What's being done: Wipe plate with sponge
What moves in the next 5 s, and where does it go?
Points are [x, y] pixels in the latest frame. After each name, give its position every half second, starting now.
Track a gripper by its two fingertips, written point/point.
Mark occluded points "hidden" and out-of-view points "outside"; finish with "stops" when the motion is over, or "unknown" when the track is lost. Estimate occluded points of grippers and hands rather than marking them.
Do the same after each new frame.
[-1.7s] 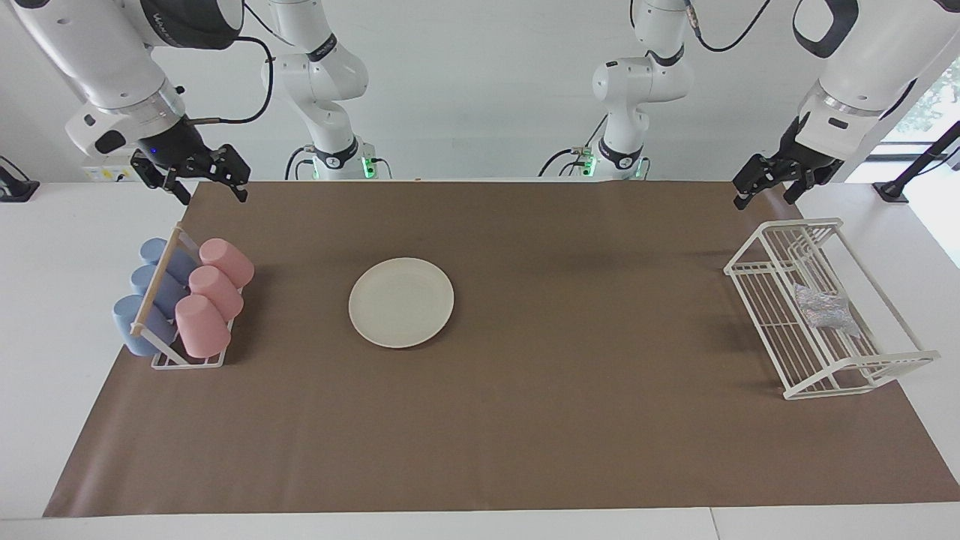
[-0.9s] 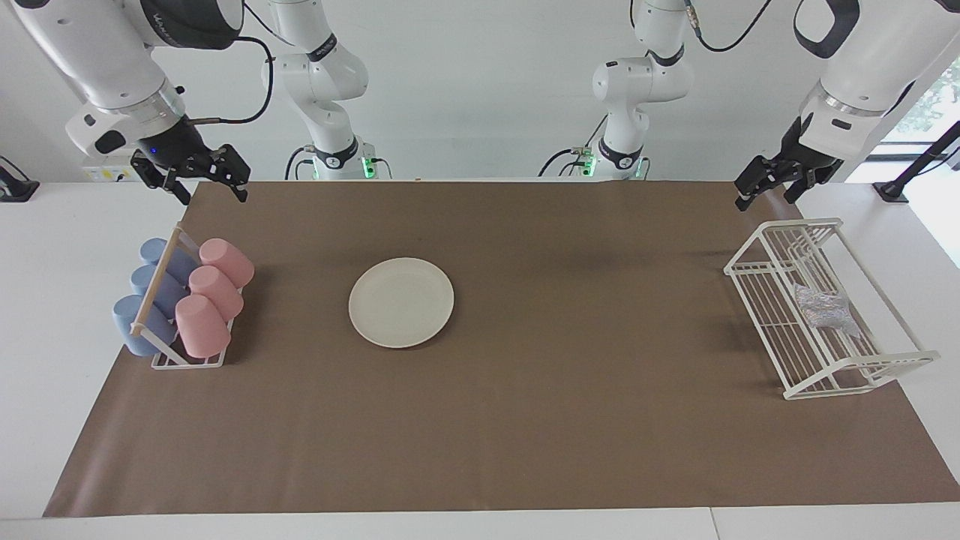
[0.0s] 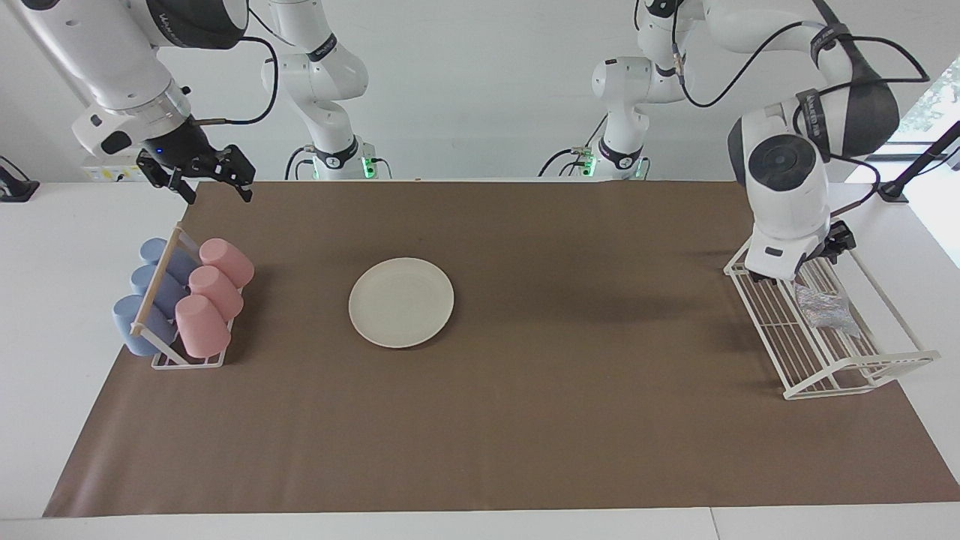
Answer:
silvery mesh sponge: [823, 307] [823, 307] [828, 310] [834, 313] [844, 312] [819, 293] [760, 260] [688, 230] [601, 212] [527, 206] [496, 200]
robot's left gripper: [778, 281]/[832, 261] [789, 319]/[842, 301] [802, 318]/[838, 302] [814, 312]/[818, 310] [818, 311]/[820, 310] [822, 281]/[825, 280] [752, 249]/[755, 248] [700, 221]/[701, 220] [614, 201]/[614, 201] [546, 200]/[546, 201] [511, 189]/[511, 190]
robot's right gripper: [195, 200]/[247, 199] [204, 187]/[238, 211] [220, 182]/[234, 217] [244, 184]/[251, 220] [246, 189]/[249, 225] [251, 187]/[254, 223] [276, 184]/[275, 222] [307, 175]/[315, 211] [348, 171]/[358, 206] [403, 162]/[418, 192] [454, 176]/[471, 206]

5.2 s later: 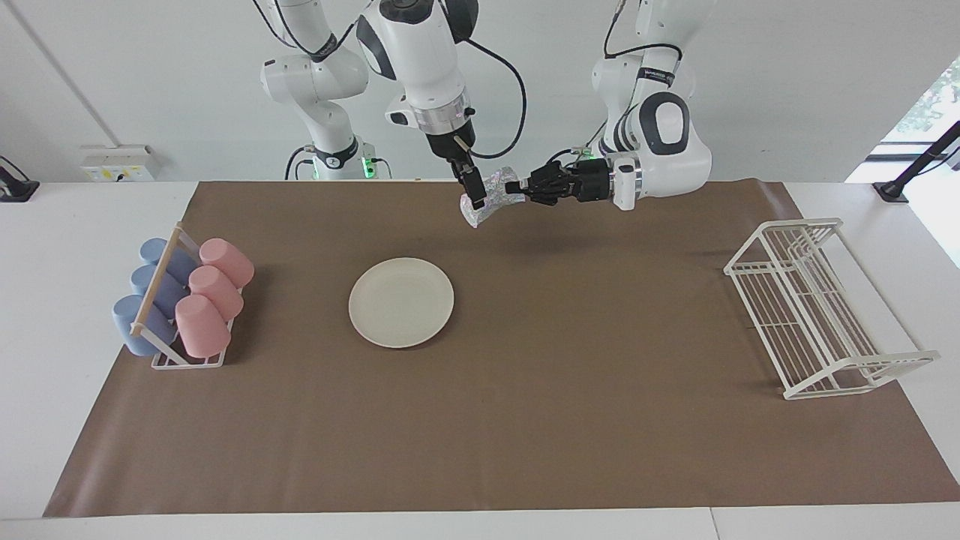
silvery mesh sponge: [490, 198] [489, 199] [489, 199] [488, 197] [480, 202] [442, 247] [408, 282] [393, 289] [381, 296] [379, 300] [400, 295]
robot's left gripper: [508, 188]/[508, 189] [506, 189]/[506, 190] [506, 189]/[506, 191] [502, 188]/[502, 189] [503, 182]/[503, 194] [521, 181]/[521, 204] [565, 187]/[573, 206] [635, 157]/[656, 173] [682, 157]/[722, 158] [709, 159]/[754, 153] [715, 158]/[760, 152]
robot's right gripper: [461, 178]/[479, 207] [472, 179]/[490, 208] [474, 187]/[487, 209] [480, 199]/[482, 203] [477, 202]/[479, 205] [441, 251]/[442, 254] [396, 289]/[397, 292] [388, 288]/[389, 292] [373, 295]/[373, 298] [374, 300]/[374, 304] [389, 298]/[389, 301]

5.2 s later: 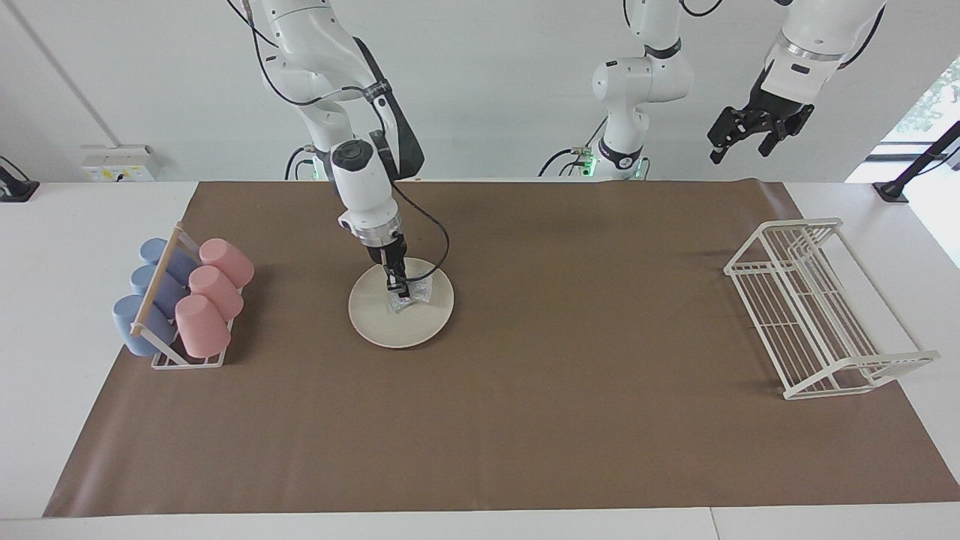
silvery mesh sponge: [411, 293] [398, 297] [385, 301] [379, 304] [401, 301] [425, 293] [424, 294] [397, 303] [384, 303] [406, 284] [446, 252]
robot's left gripper: [718, 158]/[763, 151] [722, 158]/[766, 150] [725, 149]/[770, 142] [725, 149]/[770, 141] [725, 149]/[770, 141] [724, 148]/[769, 141] [723, 148]/[768, 141] [722, 148]/[767, 141] [721, 147]/[767, 140] [701, 144]/[742, 144] [647, 162]/[672, 174]
robot's right gripper: [405, 293]/[405, 296] [413, 290]/[413, 293] [381, 306]/[381, 309] [373, 308]/[372, 311] [397, 305]/[397, 308] [424, 296]/[424, 299] [423, 297]/[423, 300] [387, 310]/[387, 313] [379, 306]/[379, 310] [397, 289]/[397, 293] [441, 256]/[441, 260]

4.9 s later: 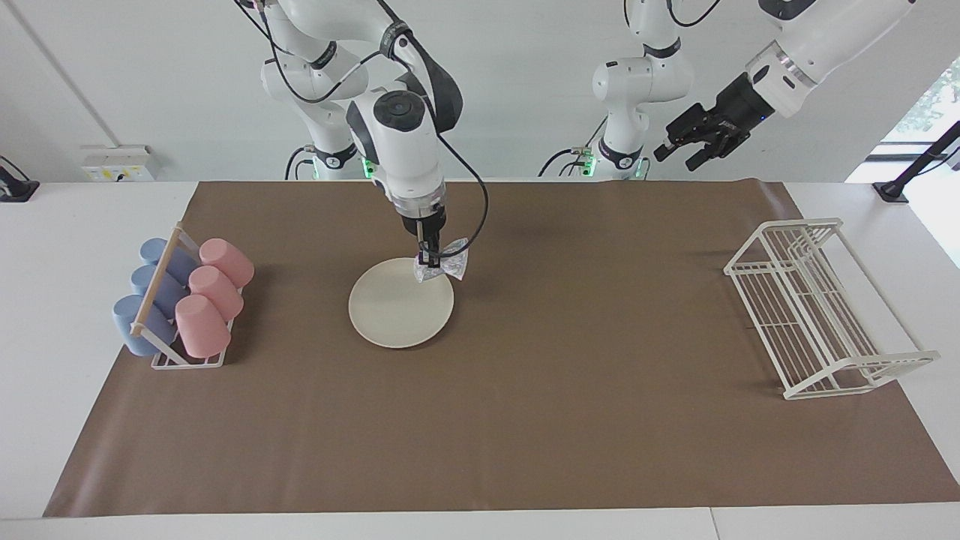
silvery mesh sponge: [441, 261] [463, 222] [493, 206] [497, 214] [497, 221] [495, 222] [495, 222] [495, 222] [495, 222] [499, 221] [514, 228]
robot's left gripper: [658, 157]/[687, 166] [612, 175]/[628, 195] [568, 196]/[578, 218] [540, 187]/[550, 214] [519, 196]/[532, 224] [515, 201]/[531, 228] [512, 208]/[516, 214] [513, 209]/[514, 210] [513, 209]/[514, 210] [515, 206]/[516, 208] [530, 213]/[531, 214]
robot's right gripper: [435, 263]/[435, 267] [456, 226]/[455, 229] [487, 208]/[487, 212] [492, 223]/[492, 226] [490, 225]/[490, 228] [490, 225]/[490, 228] [488, 226]/[488, 229] [488, 226]/[488, 229] [487, 224]/[487, 229] [456, 200]/[450, 230] [362, 214]/[357, 254]

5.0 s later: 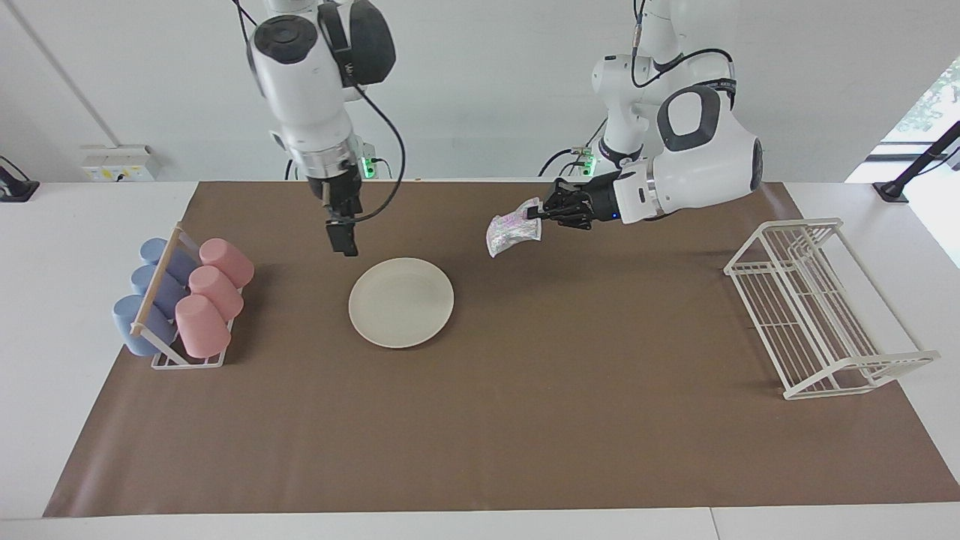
silvery mesh sponge: [514, 228] [572, 240] [647, 244] [730, 252] [813, 260] [841, 279] [833, 295] [826, 303] stops
robot's left gripper: [531, 214]/[532, 215] [581, 222]/[583, 223] [648, 222]/[650, 223] [729, 215]/[731, 215] [800, 235]/[803, 235] [828, 271]/[831, 270] [814, 286]/[816, 286] [803, 293]/[805, 292] [783, 302]/[818, 289] [753, 305]/[801, 282] [753, 272]/[793, 251]
robot's right gripper: [355, 215]/[350, 255] [226, 213]/[241, 250] [194, 205]/[230, 230] [182, 206]/[232, 214] [186, 205]/[237, 211] [215, 207]/[266, 208] [229, 207]/[280, 205] [229, 205]/[279, 204] [227, 205]/[277, 204] [226, 205]/[276, 205] [218, 213]/[269, 213]

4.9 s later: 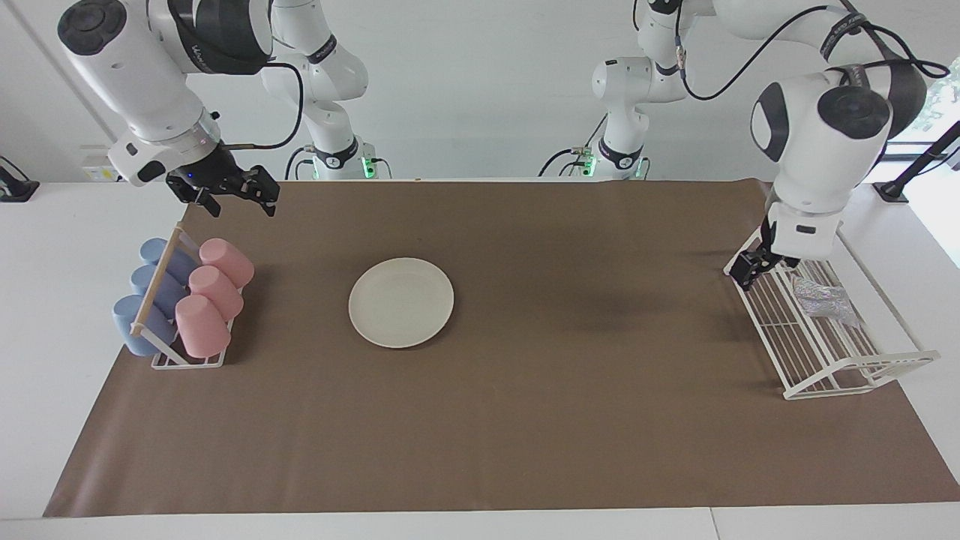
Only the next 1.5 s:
robot's left gripper: [747, 284]/[790, 262] [739, 218]/[781, 204] [730, 175]/[777, 168] [718, 192]/[763, 187]
robot's right gripper: [219, 213]/[271, 213] [209, 212]/[261, 212] [194, 210]/[246, 211] [194, 209]/[246, 211]

